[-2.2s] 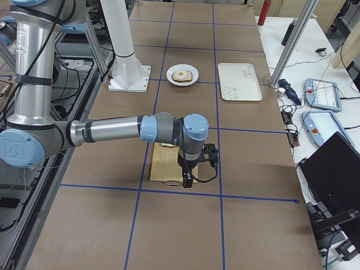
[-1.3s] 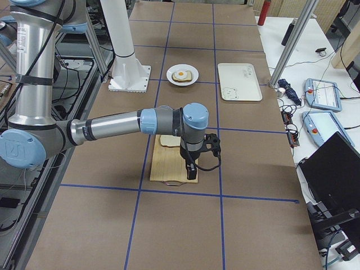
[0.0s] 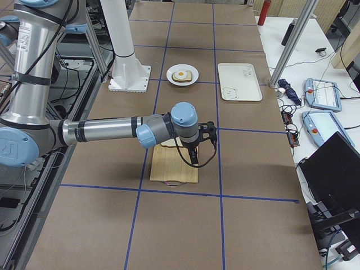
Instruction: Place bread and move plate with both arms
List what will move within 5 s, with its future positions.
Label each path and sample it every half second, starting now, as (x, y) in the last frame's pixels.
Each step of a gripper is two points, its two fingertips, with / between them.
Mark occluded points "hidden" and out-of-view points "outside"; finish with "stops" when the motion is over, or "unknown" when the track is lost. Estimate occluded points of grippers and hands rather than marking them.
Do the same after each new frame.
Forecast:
robot's right gripper: (192, 144)/(196, 161) (186, 136)/(187, 152) (182, 137)/(182, 151) (181, 141)/(181, 151) (181, 142)/(181, 151) (180, 142)/(180, 148) (179, 144)/(179, 145) (179, 140)/(179, 141) (185, 127)/(185, 128) (198, 104)/(198, 105) (198, 83)/(198, 83)

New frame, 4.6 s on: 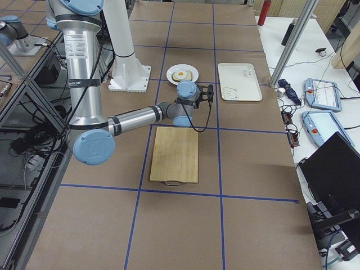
robot's left gripper: outside outside outside outside outside outside outside outside (204, 8)/(201, 8) (198, 17)/(197, 15) (193, 33)/(193, 30)
robot's right gripper: (199, 99)/(199, 99) (198, 79)/(198, 80) (190, 71)/(189, 72) (183, 74)/(183, 74) (188, 76)/(188, 76) (190, 71)/(191, 79) (202, 65)/(201, 77) (221, 77)/(221, 90) (222, 113)/(227, 126) (202, 154)/(208, 171) (185, 173)/(189, 193)

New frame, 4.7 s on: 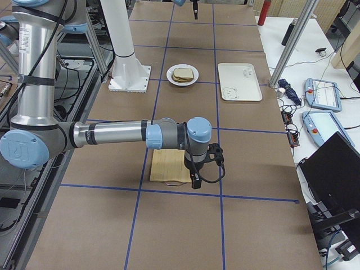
plain bread slice: (183, 73) (183, 73) (183, 73) (183, 73) (183, 73) (183, 73) (183, 74) (183, 75) (183, 75) (189, 72) (211, 67)
white round plate: (182, 75) (182, 75) (182, 75) (182, 75) (182, 75) (182, 75) (182, 76) (182, 77) (182, 77) (187, 74) (209, 70)
bread slice with fried egg: (182, 76) (182, 76) (182, 76) (182, 76) (182, 76) (182, 77) (182, 78) (182, 78) (182, 79) (187, 76) (209, 72)
robot's left gripper: (196, 23)/(196, 20) (189, 43)/(189, 40) (186, 57)/(186, 54) (185, 64)/(185, 62) (183, 66)/(183, 65) (181, 68)/(181, 67) (179, 71)/(180, 70) (179, 71)/(179, 71) (179, 70)/(179, 70) (182, 68)/(182, 68) (199, 65)/(199, 64)
robot's right gripper: (190, 168)/(194, 187) (183, 175)/(187, 194) stops

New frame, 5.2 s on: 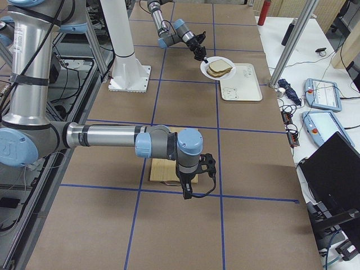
plain bread slice: (220, 66) (239, 69) (242, 72) (243, 74) stops
white round plate: (218, 68) (237, 71) (240, 74) (240, 77) stops
bread slice with fried egg: (218, 70) (236, 73) (239, 76) (240, 78) stops
robot's left gripper: (208, 65)/(208, 65) (226, 68)/(226, 68) (229, 72)/(229, 72) (226, 73)/(231, 70) (218, 68)/(224, 65) (208, 59)/(210, 60) (204, 43)/(202, 49) (212, 19)/(207, 27) (208, 2)/(205, 8) outside/(198, 0) outside

